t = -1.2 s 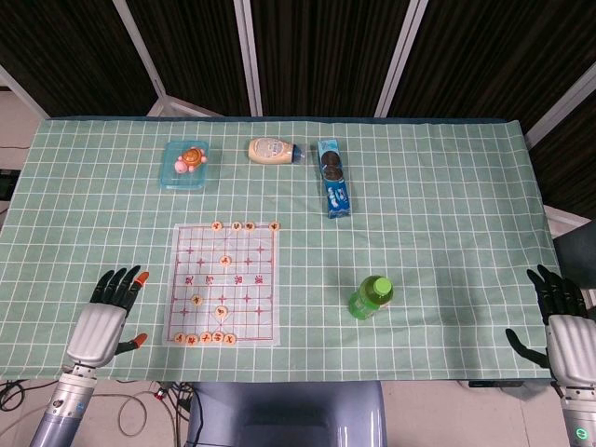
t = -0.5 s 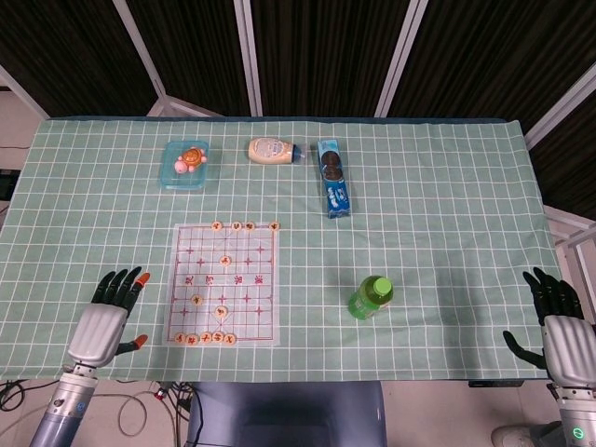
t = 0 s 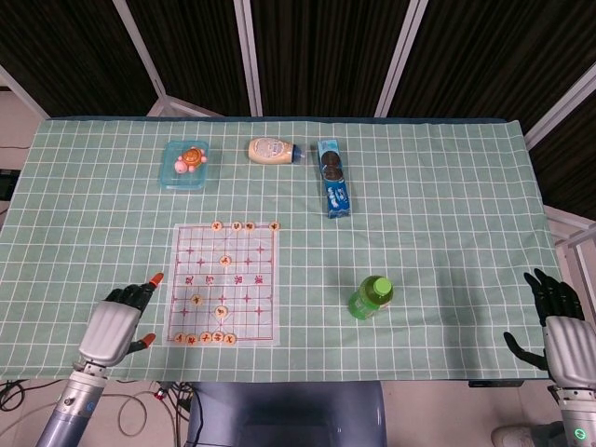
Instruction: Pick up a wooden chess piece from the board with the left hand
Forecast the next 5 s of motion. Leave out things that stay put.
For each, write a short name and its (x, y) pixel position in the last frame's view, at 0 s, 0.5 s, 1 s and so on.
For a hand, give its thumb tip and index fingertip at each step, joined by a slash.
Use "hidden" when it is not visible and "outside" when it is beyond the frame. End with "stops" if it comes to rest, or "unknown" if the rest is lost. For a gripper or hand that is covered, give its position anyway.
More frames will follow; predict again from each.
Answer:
round wooden chess piece: (192, 340) (192, 340) (192, 340) (192, 340) (192, 340) (191, 340) (194, 337) (203, 324) (217, 313) (221, 311) (222, 311)
left robot hand: (154, 335)/(161, 275) (181, 344)/(187, 320) (192, 353)/(197, 329) (192, 350)/(198, 327) (192, 350)/(198, 328) (191, 348)/(197, 330) (194, 344)/(199, 329) (203, 332)/(208, 316) (217, 321)/(222, 305) (220, 318)/(225, 302) (221, 317)/(226, 302)

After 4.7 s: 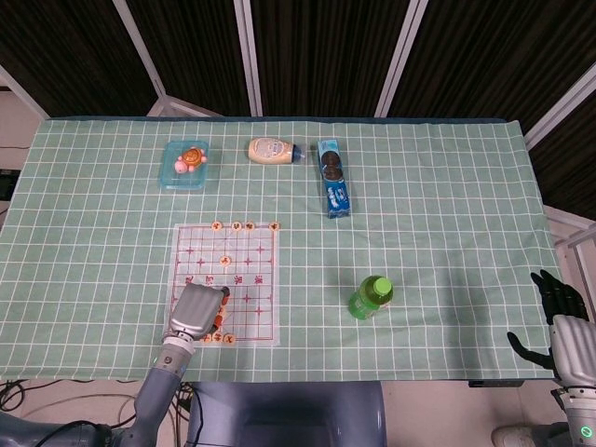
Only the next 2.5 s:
left robot hand: (220, 317)/(224, 302) (222, 318)/(227, 303) (223, 318)/(229, 301) (210, 321)/(216, 293) (176, 328)/(180, 282) (142, 335)/(144, 272)

